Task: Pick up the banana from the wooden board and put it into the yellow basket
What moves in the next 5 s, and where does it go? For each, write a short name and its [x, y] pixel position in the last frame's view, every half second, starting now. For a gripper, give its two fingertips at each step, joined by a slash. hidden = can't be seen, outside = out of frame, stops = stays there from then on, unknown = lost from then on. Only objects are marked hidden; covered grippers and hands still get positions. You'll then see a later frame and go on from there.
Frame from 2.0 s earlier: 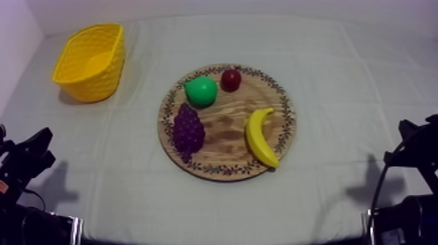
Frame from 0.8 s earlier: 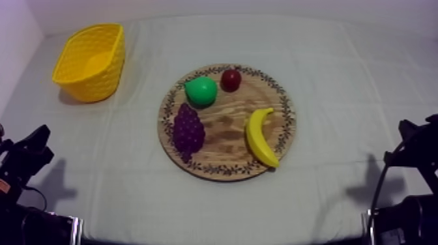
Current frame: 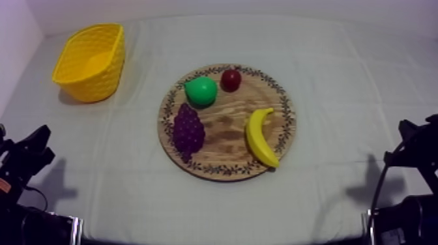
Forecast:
robot's left gripper: [48, 130]/[48, 130] [53, 100]/[53, 100] [82, 39]/[82, 39] [158, 46]/[158, 46] [205, 98]/[206, 98] [217, 112]/[219, 112] [199, 119]/[236, 122] [201, 124]/[242, 124] [213, 122]/[253, 122] [230, 121]/[264, 123] [235, 131]/[264, 136]

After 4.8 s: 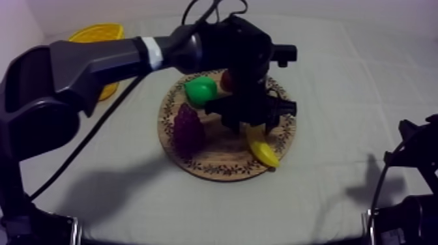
yellow banana: [259, 138] [255, 139] [245, 118] [174, 77] [88, 31] [87, 41] [86, 50] [88, 59] [93, 63] [95, 64] [96, 66]
robot's left gripper: [233, 126]/[264, 129] [235, 137]/[260, 142] [237, 122]/[256, 128] [161, 48]/[181, 48] [80, 41]/[97, 36] [74, 58]/[89, 52] [79, 64]/[96, 57] [82, 63]/[87, 61] [77, 76]/[79, 76] [54, 111]/[60, 110] [44, 129]/[45, 129]

